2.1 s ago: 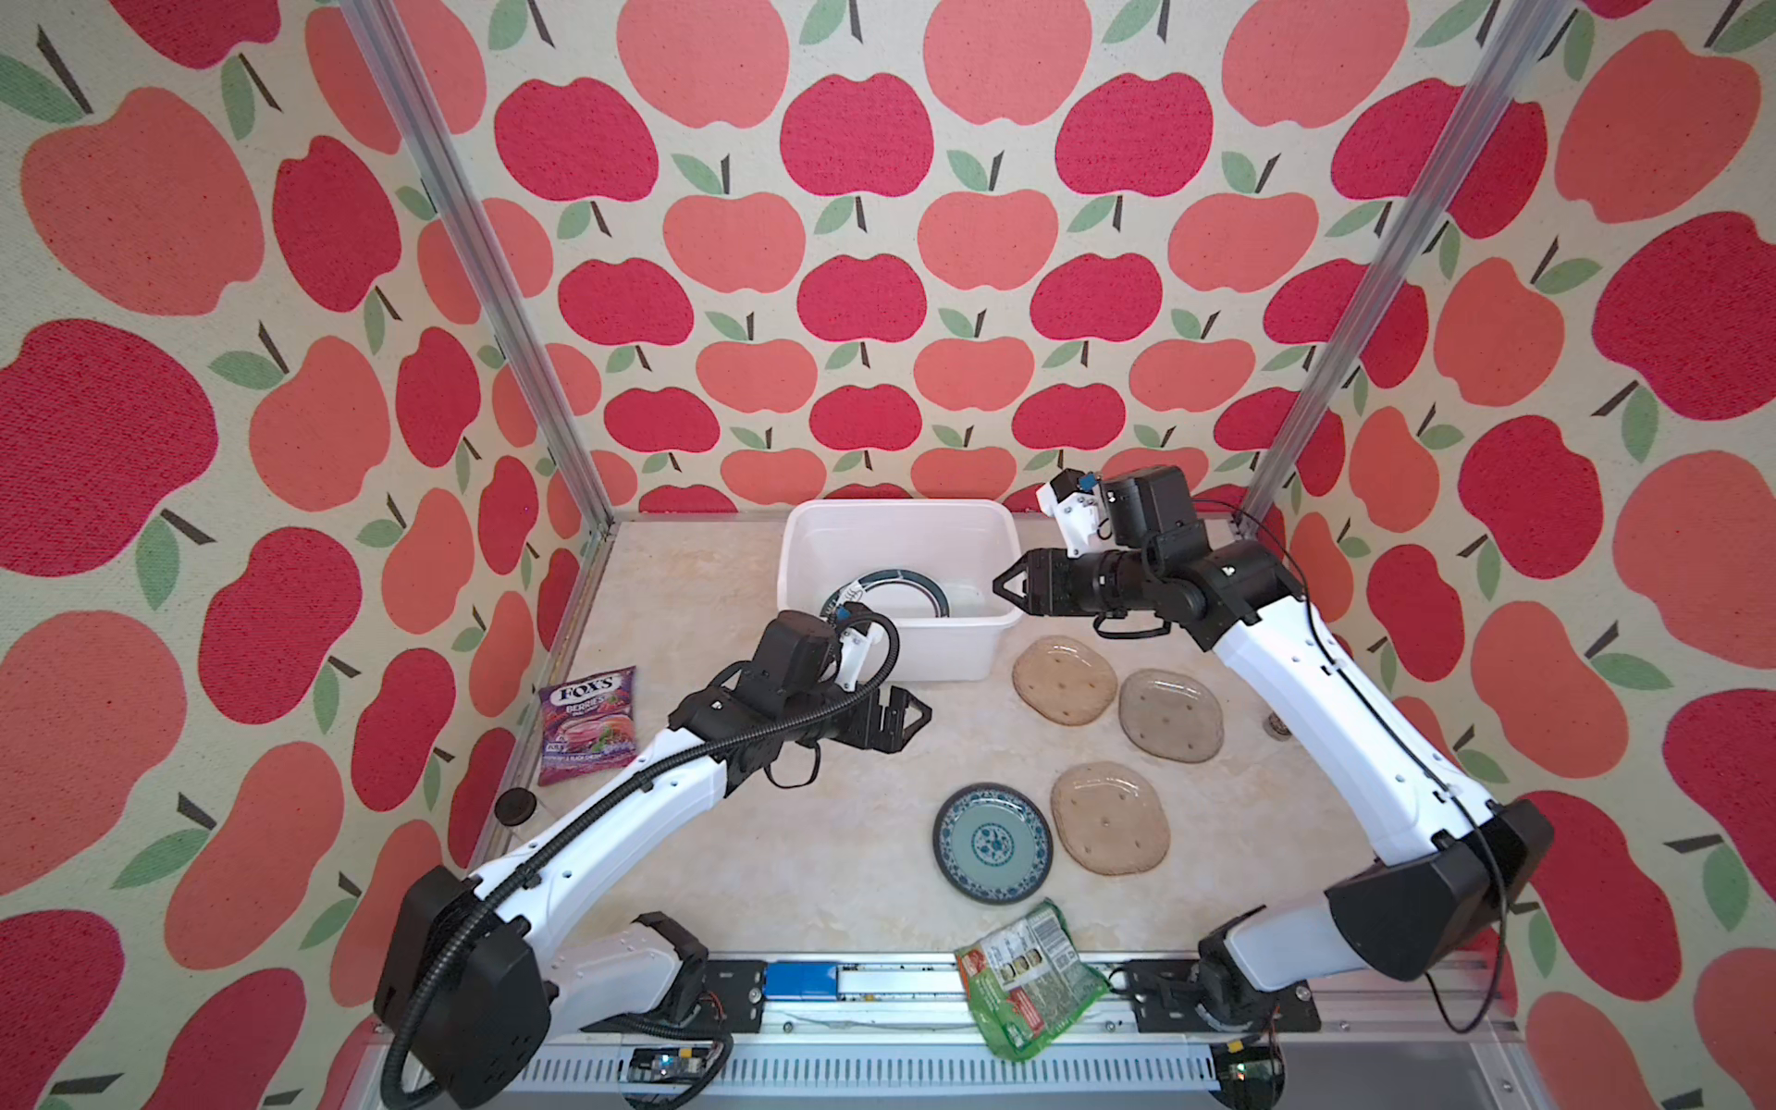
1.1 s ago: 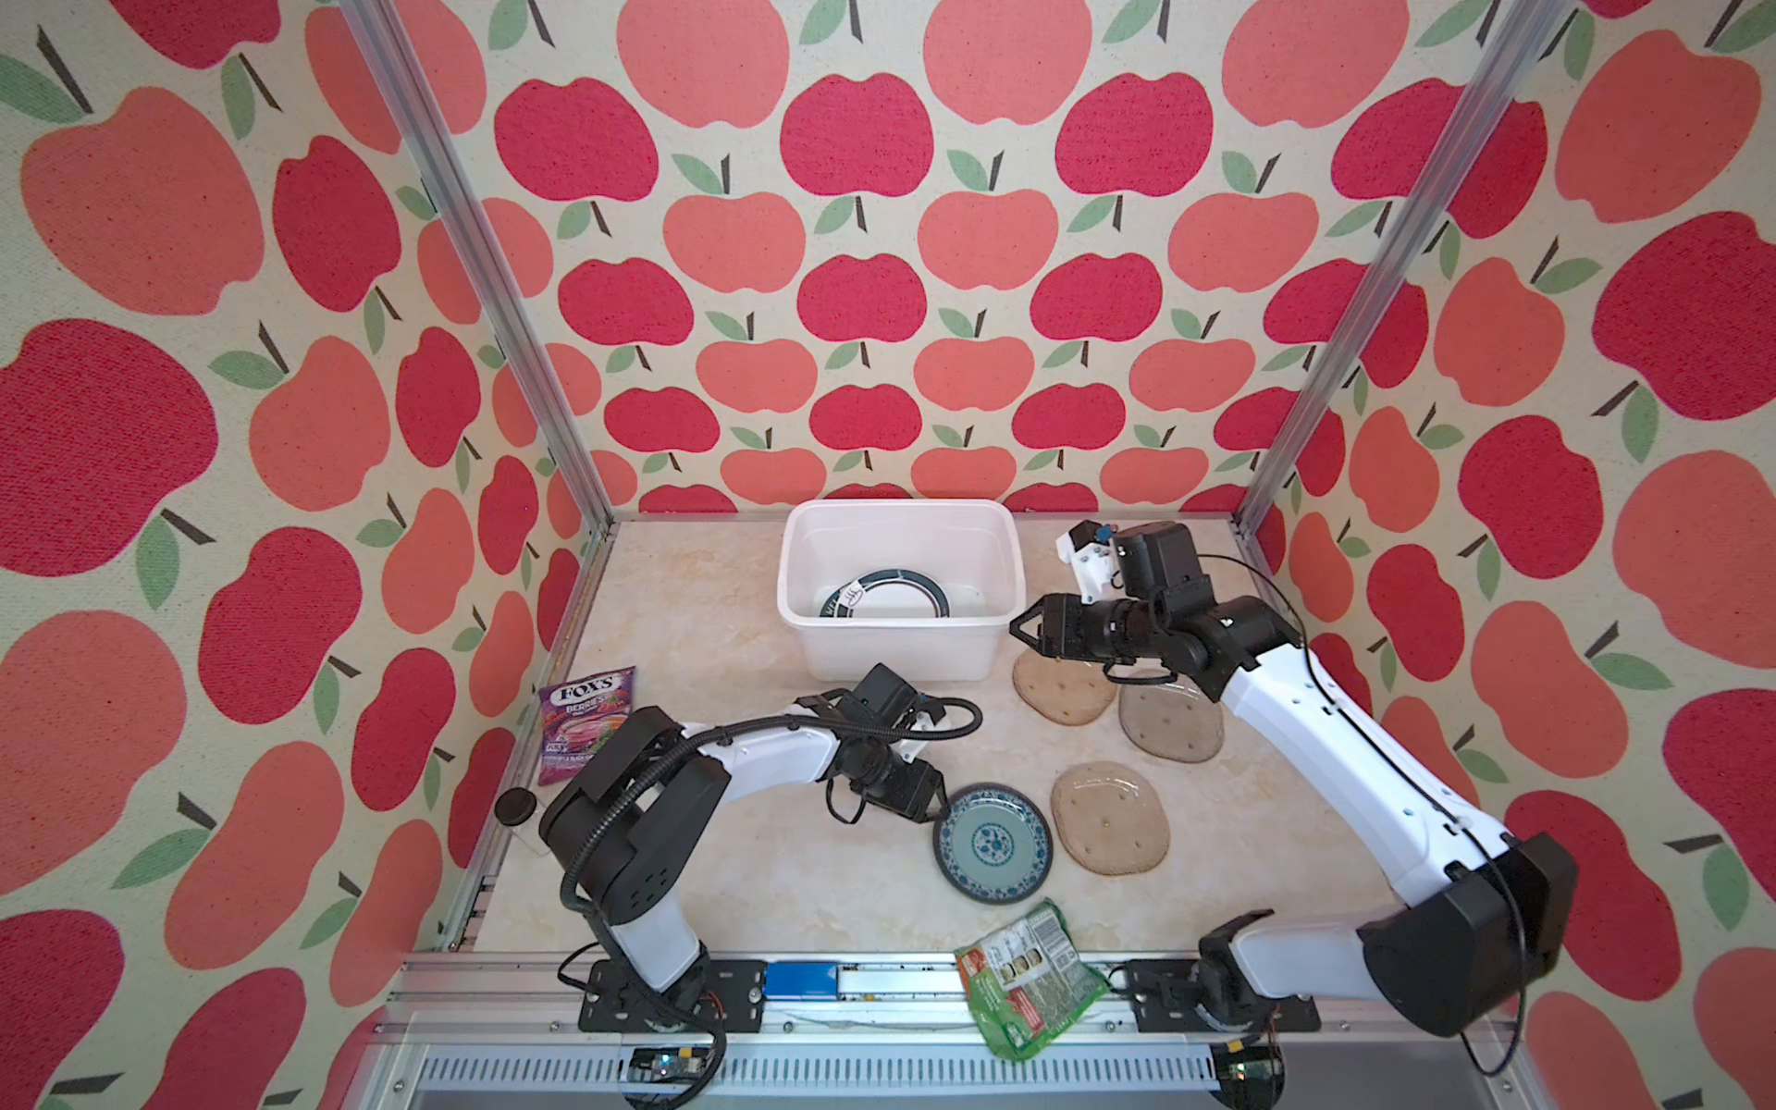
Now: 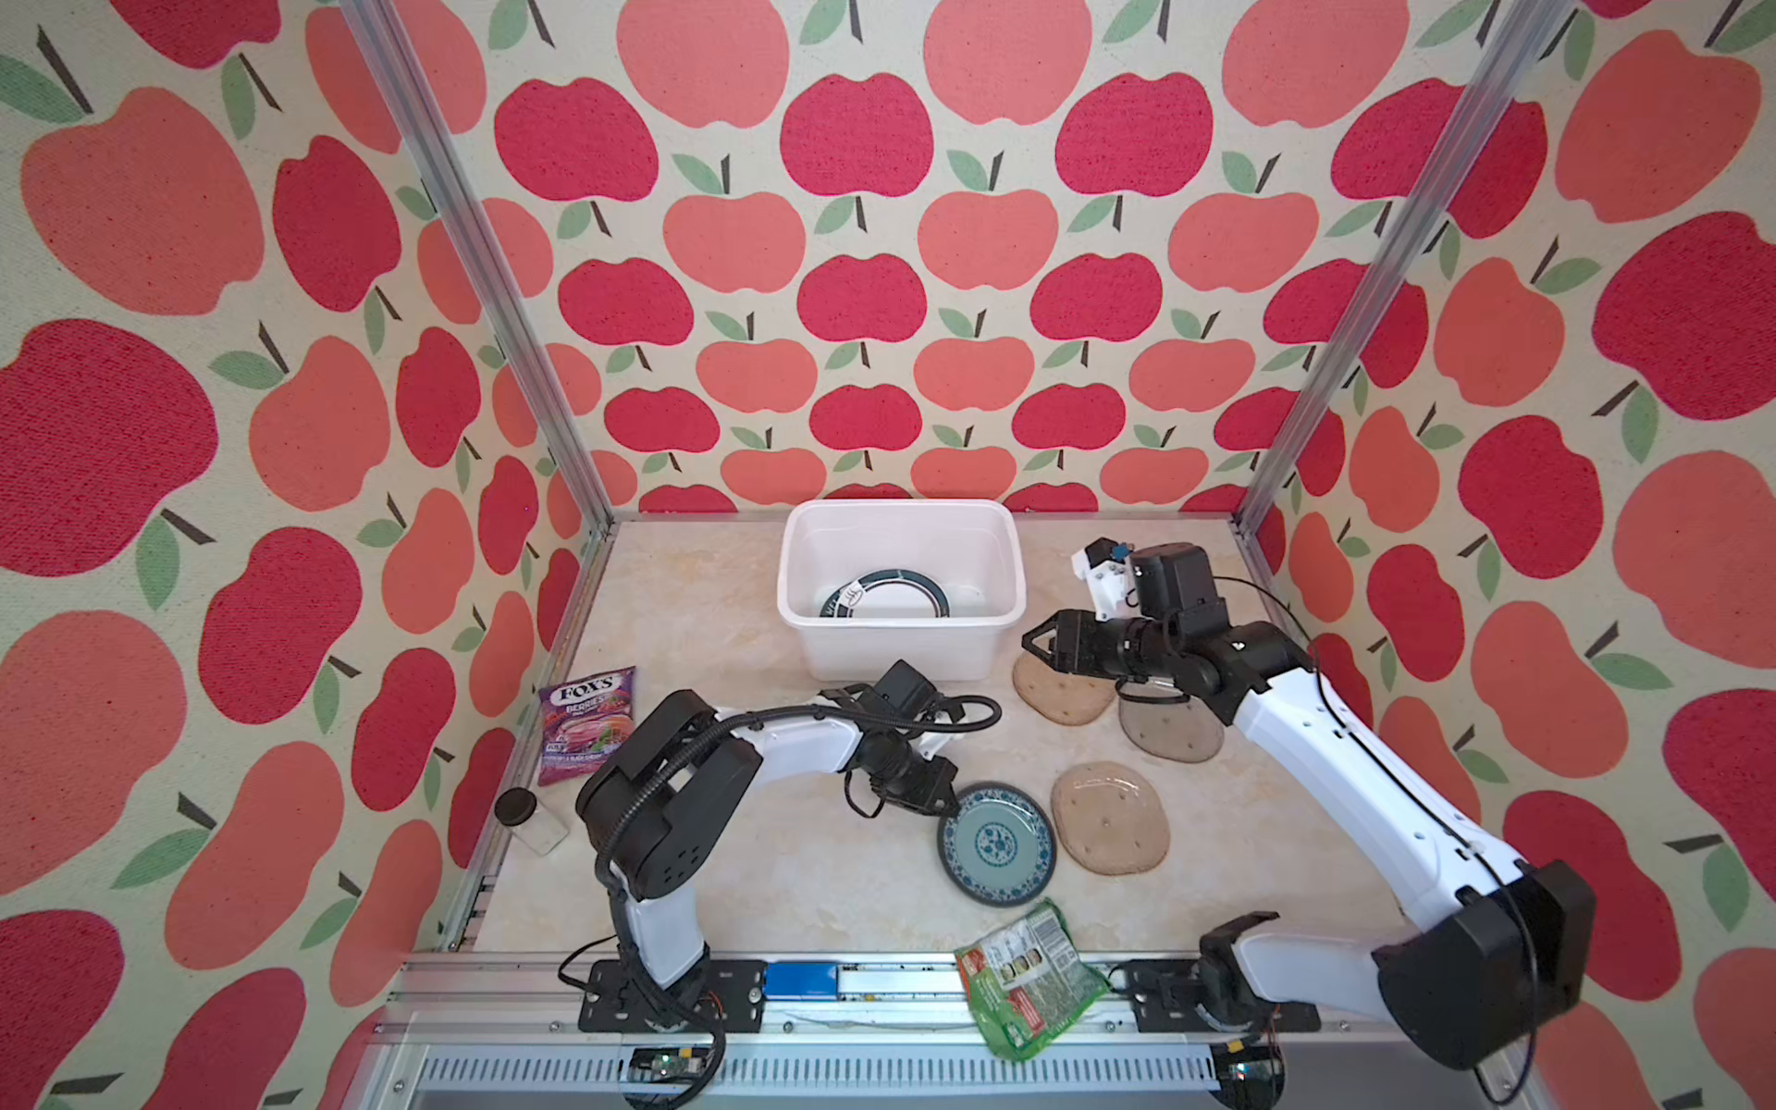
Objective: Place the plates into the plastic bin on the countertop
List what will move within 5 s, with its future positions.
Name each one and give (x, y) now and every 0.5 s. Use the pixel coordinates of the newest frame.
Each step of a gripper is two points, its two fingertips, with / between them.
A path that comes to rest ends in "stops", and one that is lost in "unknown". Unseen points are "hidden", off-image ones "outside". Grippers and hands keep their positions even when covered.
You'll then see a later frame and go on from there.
blue patterned plate: (996, 844) (969, 733) (959, 695) (951, 661) (932, 566) (899, 538) (898, 572) (892, 600) stops
left gripper: (957, 805)/(949, 816) (919, 712)/(914, 722) (906, 680)/(903, 688) (894, 667)/(888, 680) (869, 660)/(846, 694) (852, 663)/(830, 699) (847, 661)/(825, 697) (840, 660)/(820, 694) (840, 660)/(821, 694) (921, 676)/(899, 709) (996, 727)/(976, 756)
right gripper: (1021, 641)/(1046, 663) (1013, 656)/(1037, 676) (1011, 662)/(1028, 683) (987, 651)/(998, 664) (968, 561)/(980, 572) (932, 531)/(943, 539) (929, 559)/(940, 569) (927, 588)/(943, 602) (929, 561)/(952, 574) (974, 534)/(999, 557) (1048, 609)/(1070, 635)

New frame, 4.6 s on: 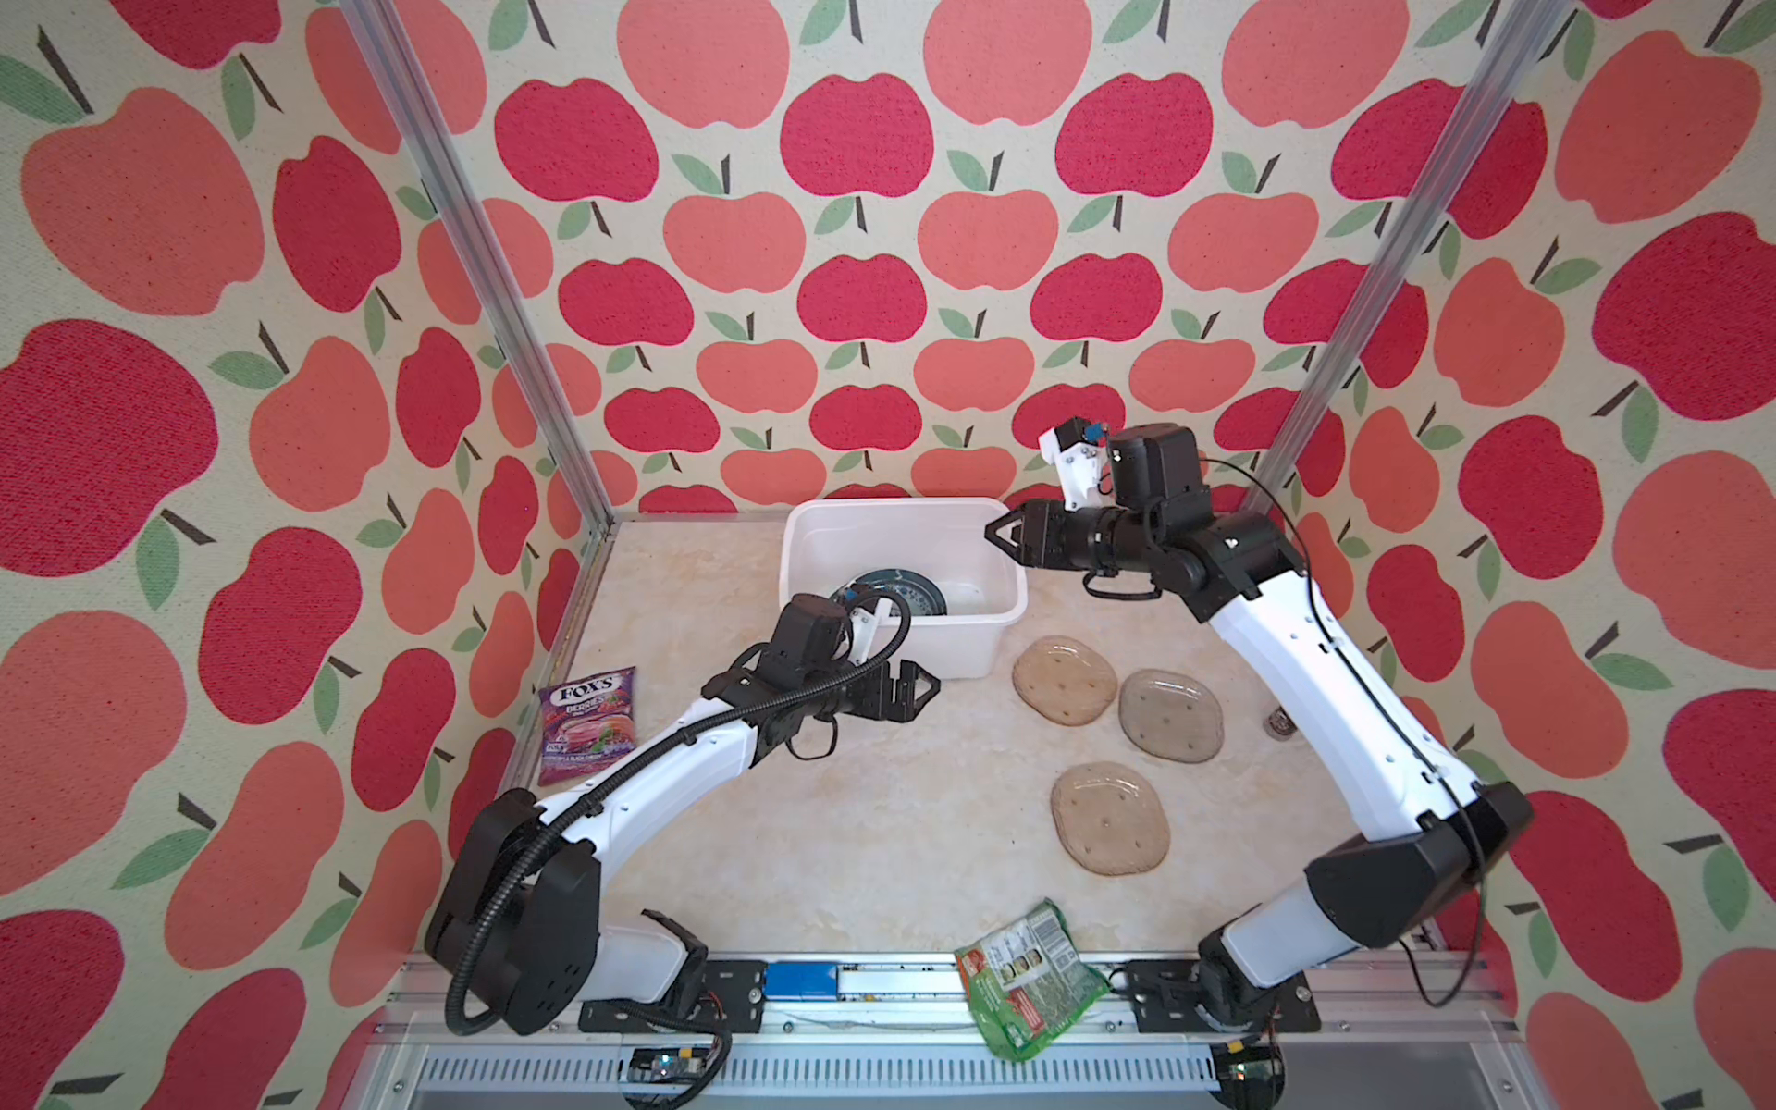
amber glass plate: (1110, 819) (1110, 819) (1110, 819) (1110, 819) (1104, 822) (1074, 804) (1031, 757) (1034, 749) (1039, 678) (972, 599) (896, 559)
left gripper: (941, 680)/(919, 713) (1010, 738)/(991, 767) (1066, 783)/(1050, 808) (1072, 777)/(1058, 799) (1073, 776)/(1061, 797) (1042, 756)/(1031, 773) (989, 719)/(981, 732) (993, 713)/(984, 726) (971, 670)/(952, 702) (899, 652)/(881, 695) (837, 656)/(825, 700)
right gripper: (985, 530)/(1010, 555) (1064, 629)/(1086, 655) (1127, 710)/(1147, 737) (1136, 719)/(1156, 747) (1148, 729)/(1166, 758) (1129, 735)/(1153, 764) (1081, 737)/(1110, 760) (1076, 745)/(1094, 760) (1082, 684)/(1096, 698) (1014, 599)/(1026, 612) (936, 551)/(948, 561)

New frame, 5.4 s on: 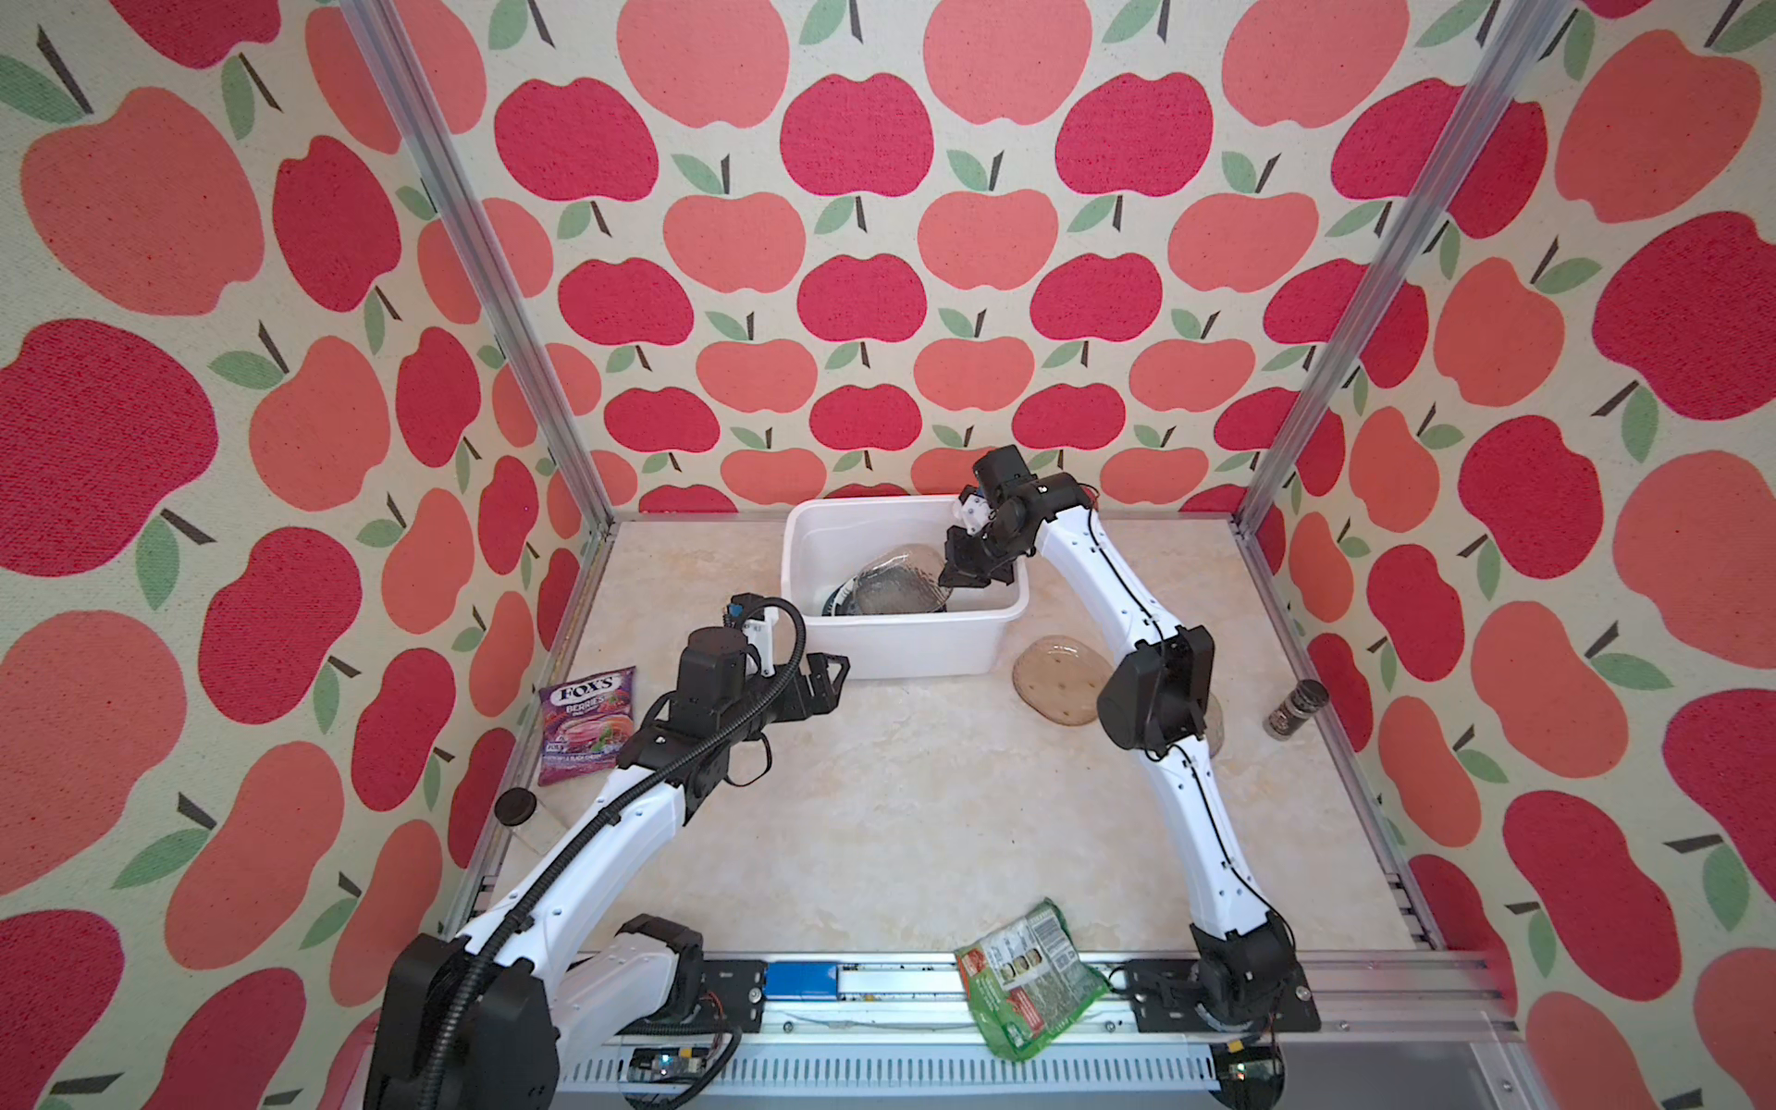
left gripper: (849, 660)/(835, 702) (863, 666)/(845, 705) (920, 689)/(898, 726) (999, 694)/(982, 724) (1039, 671)/(1024, 699) (1028, 645)/(1016, 675) (1004, 633)/(996, 666) (1040, 654)/(1030, 684) (1031, 647)/(1020, 678) (1009, 631)/(998, 664) (1027, 672)/(1012, 705)
right gripper: (938, 577)/(952, 586) (936, 573)/(959, 587) (966, 520)/(991, 534) (1027, 544)/(1052, 561) (1100, 583)/(1125, 603) (1117, 594)/(1142, 617) (1115, 601)/(1140, 623) (1113, 609)/(1138, 630) (1107, 617)/(1133, 638) (1097, 629)/(1124, 649) (1091, 650)/(1118, 669)

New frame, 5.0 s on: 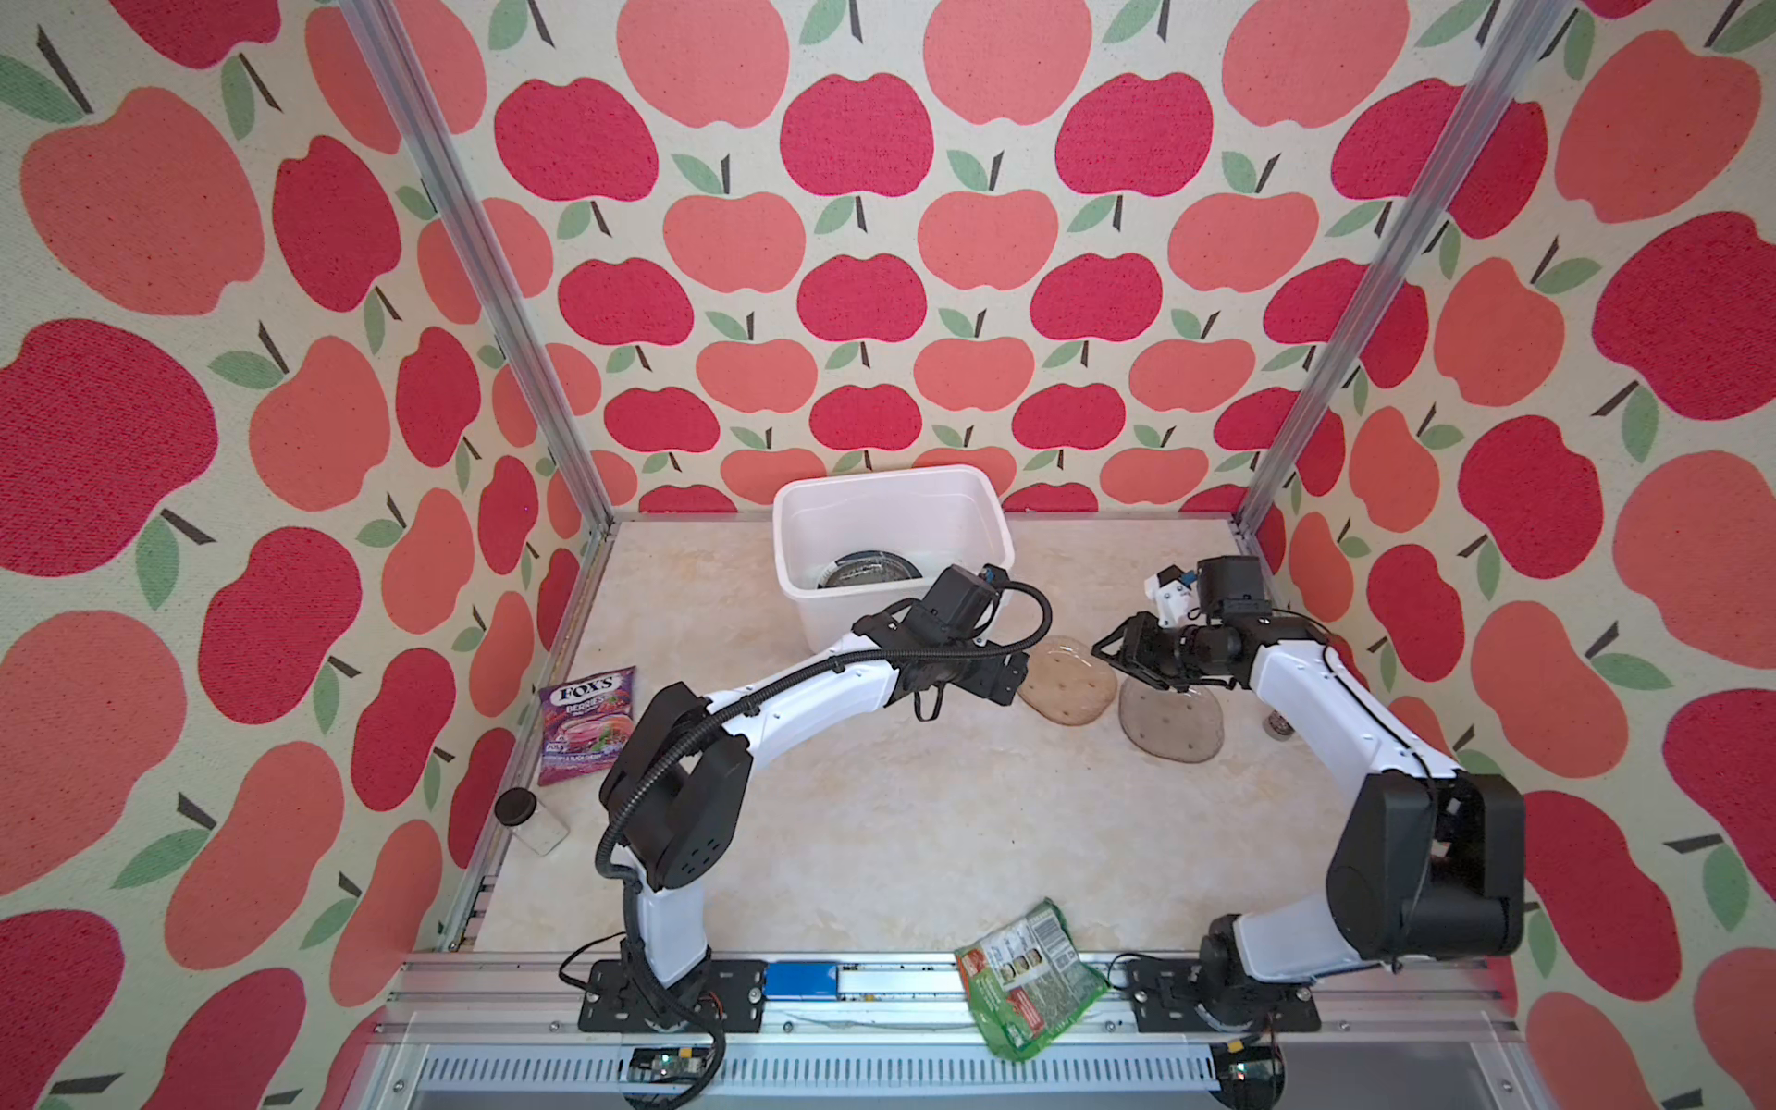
amber glass plate: (1063, 680) (1063, 680) (1063, 680) (1066, 681) (1065, 683) (1053, 691) (1031, 706) (1028, 701) (1019, 697) (1006, 688) (977, 598)
left gripper: (1027, 669)/(1013, 702) (1025, 707)/(1008, 740) (1036, 690)/(1025, 720) (1038, 672)/(1030, 702) (1034, 665)/(1025, 692) (1027, 671)/(1018, 695) (996, 685)/(990, 706) (985, 684)/(980, 705) (973, 680)/(968, 705) (955, 670)/(950, 699) (883, 599)/(879, 638)
right gripper: (1091, 649)/(1118, 669) (1093, 655)/(1119, 672) (1093, 657)/(1121, 674) (1093, 651)/(1120, 671) (1090, 651)/(1118, 670) (1090, 654)/(1117, 674) (1087, 680)/(1113, 700) (1075, 710)/(1098, 728) (1061, 706)/(1079, 721) (1046, 685)/(1060, 699) (1023, 594)/(1037, 606)

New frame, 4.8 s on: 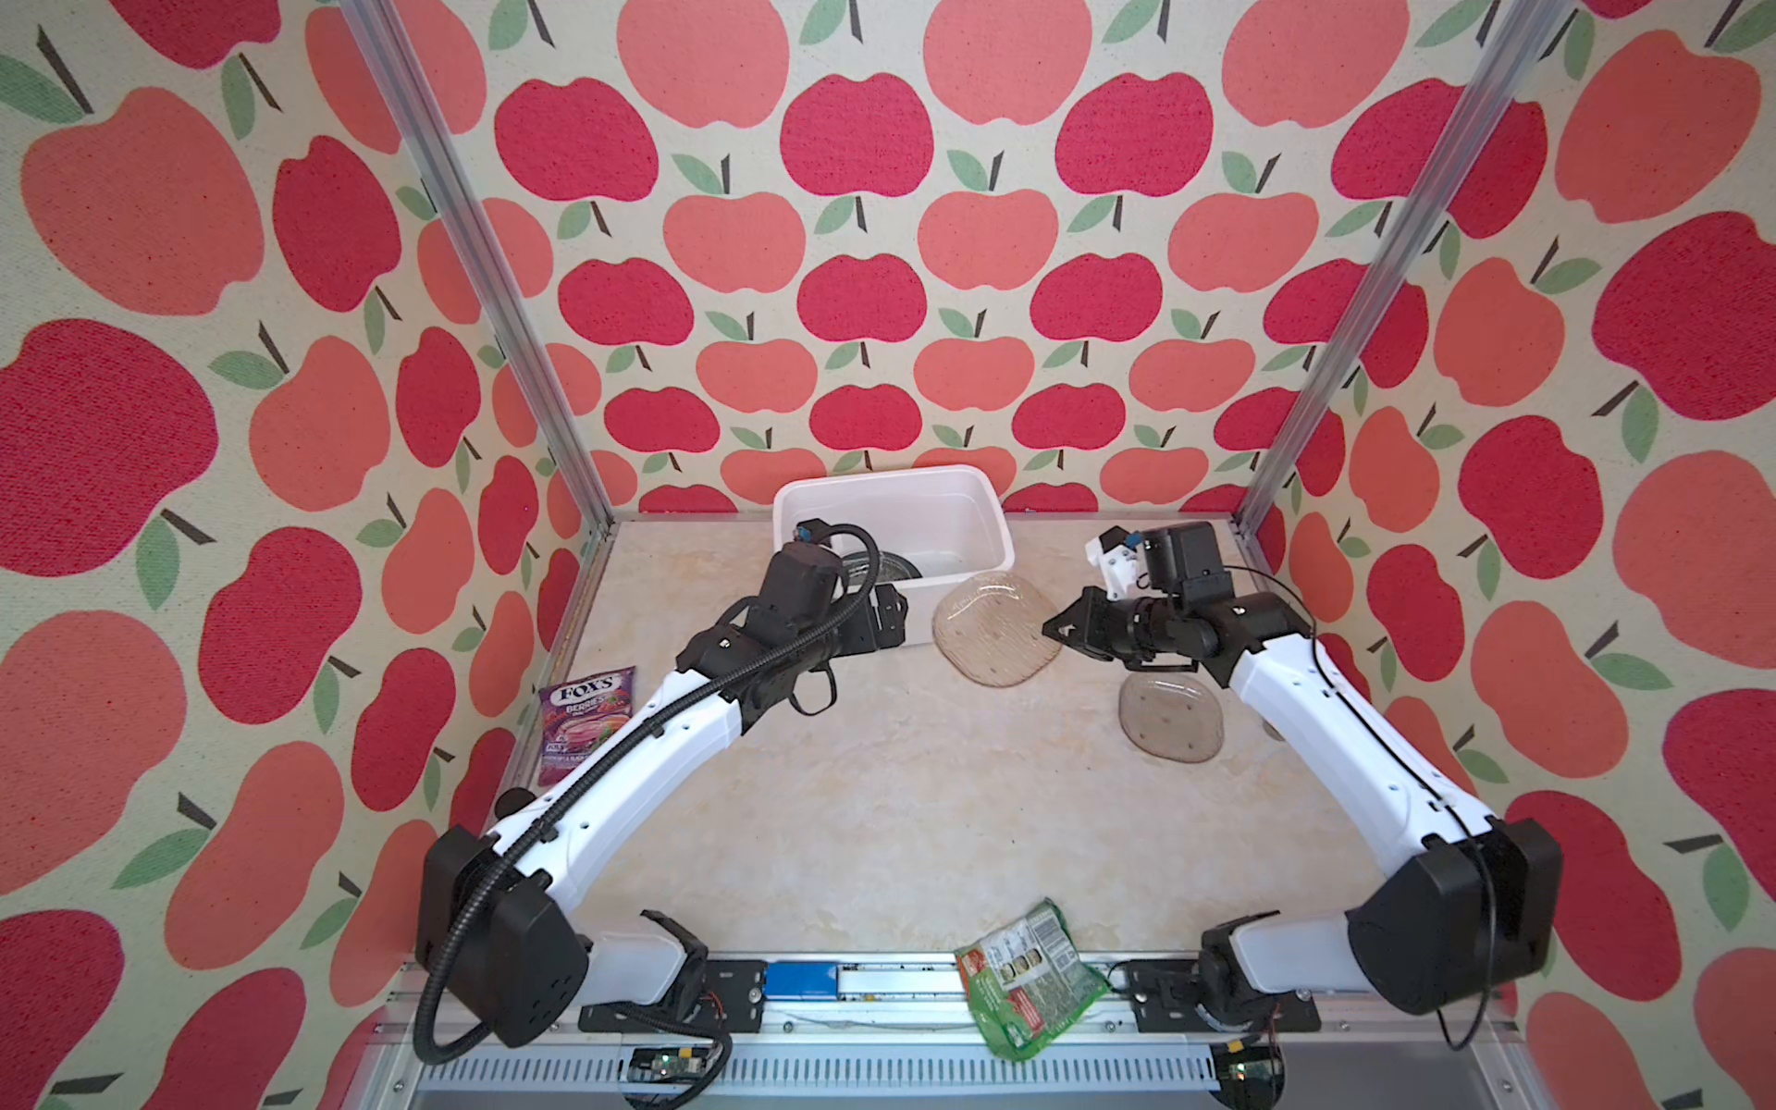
blue patterned plate: (869, 591) (869, 591) (873, 581) (874, 577) (874, 577) (892, 623) (899, 655) (899, 655) (899, 655) (899, 655) hidden
amber glass plate: (869, 588) (869, 588) (873, 578) (874, 574) (874, 574) (892, 620) (899, 652) (899, 652) (899, 652) (899, 652) hidden
amber glass plate: (996, 630) (939, 533) (918, 508) (916, 511) (911, 516) (901, 550) (907, 635) (901, 646) (899, 649) (899, 649) hidden
white plastic bin: (894, 558) (894, 558) (896, 550) (896, 547) (896, 547) (917, 595) (927, 630) stops
white plate with dark rim: (869, 594) (869, 594) (873, 584) (874, 580) (874, 580) (890, 626) (896, 658) (896, 658) (896, 658) (896, 658) hidden
left gripper: (907, 602)/(899, 644) (835, 591)/(838, 626) (816, 568)/(825, 597) (812, 547)/(822, 571) (796, 536)/(804, 556) (805, 581)/(813, 603) (813, 624)/(821, 647) (813, 624)/(821, 647) (822, 608)/(830, 635) (863, 563)/(869, 605) (1099, 605)/(1077, 649)
right gripper: (1043, 627)/(1057, 638) (982, 529)/(996, 540) (960, 504)/(974, 515) (957, 512)/(971, 521) (950, 516)/(964, 527) (942, 544)/(956, 552) (946, 616)/(960, 627) (946, 616)/(969, 623) (972, 592)/(997, 603) (1053, 537)/(1077, 562) (1188, 597)/(1204, 627)

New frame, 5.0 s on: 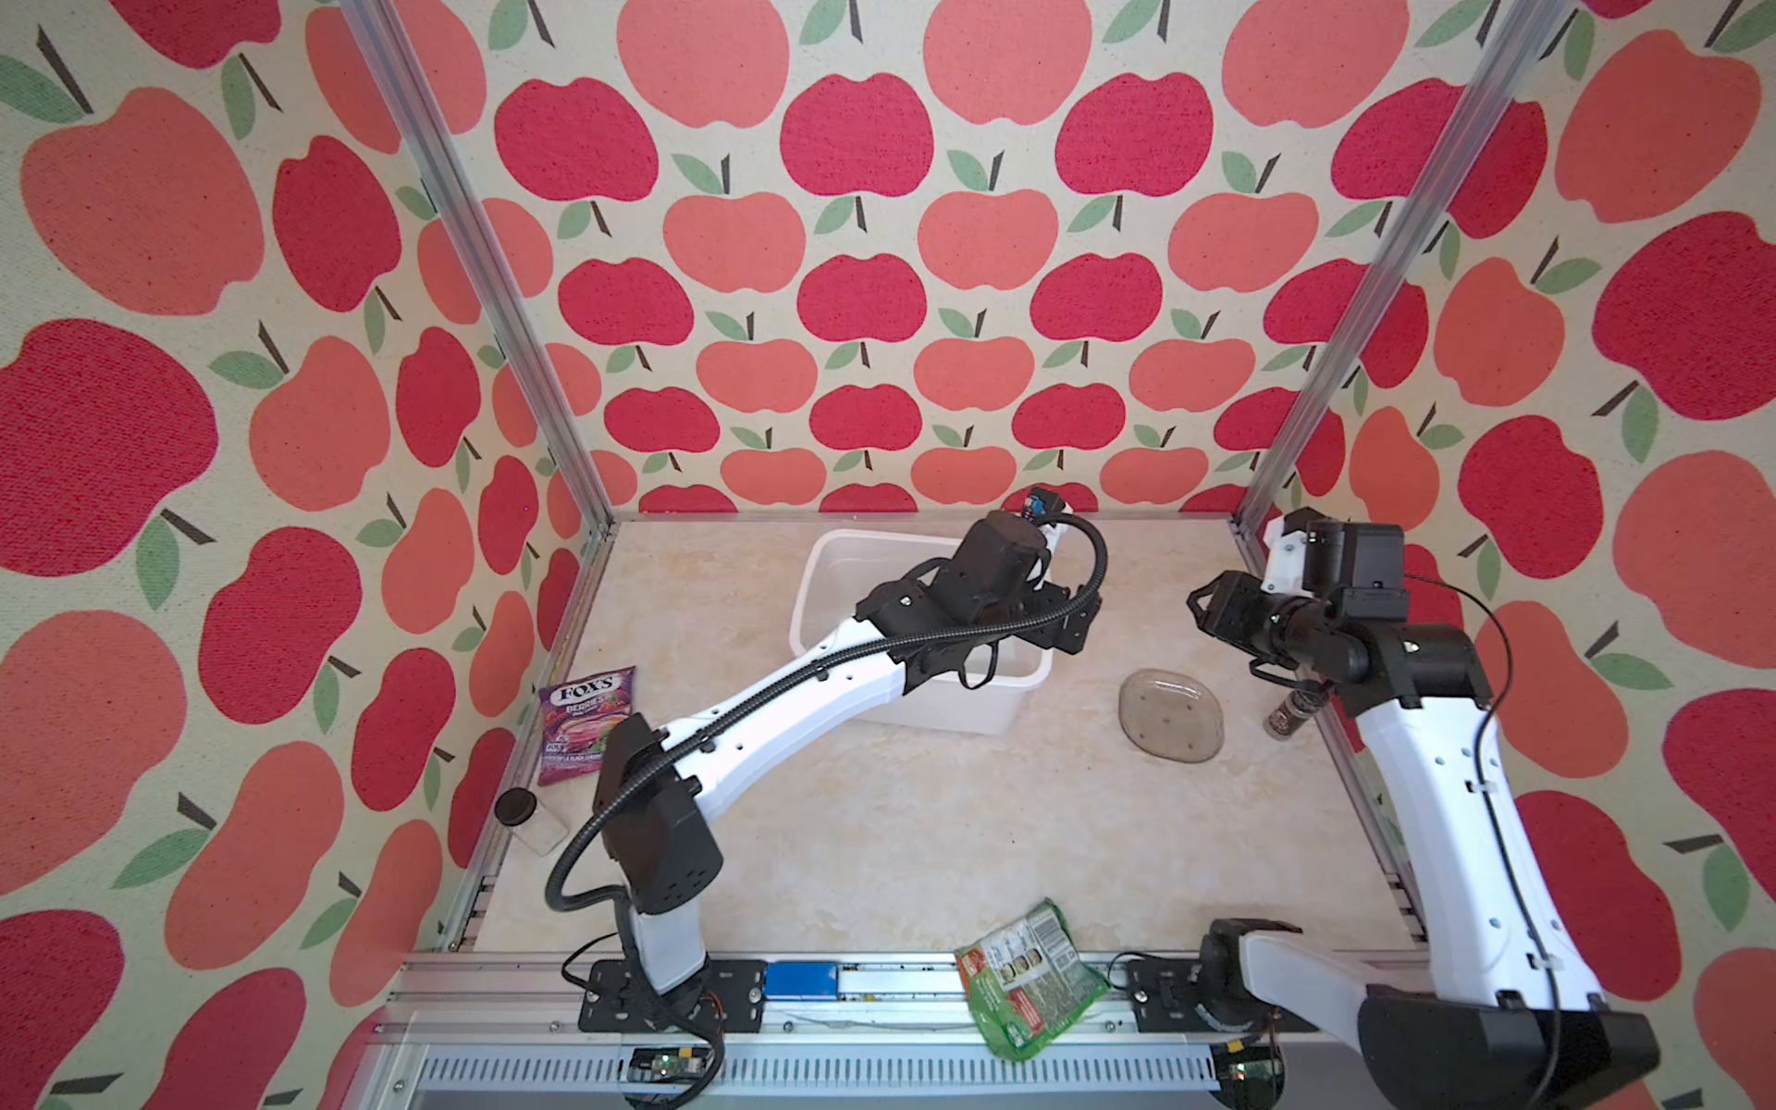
grey glass plate: (1171, 713) (1171, 713) (1171, 713) (1171, 713) (1171, 713) (1171, 713) (1181, 726) (1181, 743) (1171, 737) (1115, 658) (1005, 588)
left gripper: (1099, 605)/(1077, 649) (1174, 683)/(1154, 716) (1135, 691)/(1121, 721) (1133, 685)/(1123, 715) (1135, 685)/(1126, 714) (1138, 688)/(1129, 713) (1149, 700)/(1138, 726) (1151, 710)/(1137, 737) (1136, 695)/(1121, 721) (1072, 620)/(1058, 648) (963, 563)/(955, 591)
right gripper: (1188, 597)/(1204, 627) (1213, 635)/(1232, 669) (1207, 624)/(1229, 660) (1199, 631)/(1222, 667) (1192, 637)/(1217, 673) (1185, 647)/(1210, 683) (1188, 650)/(1212, 688) (1190, 645)/(1214, 684) (1202, 616)/(1226, 655) (1221, 584)/(1241, 622) (1210, 577)/(1232, 613)

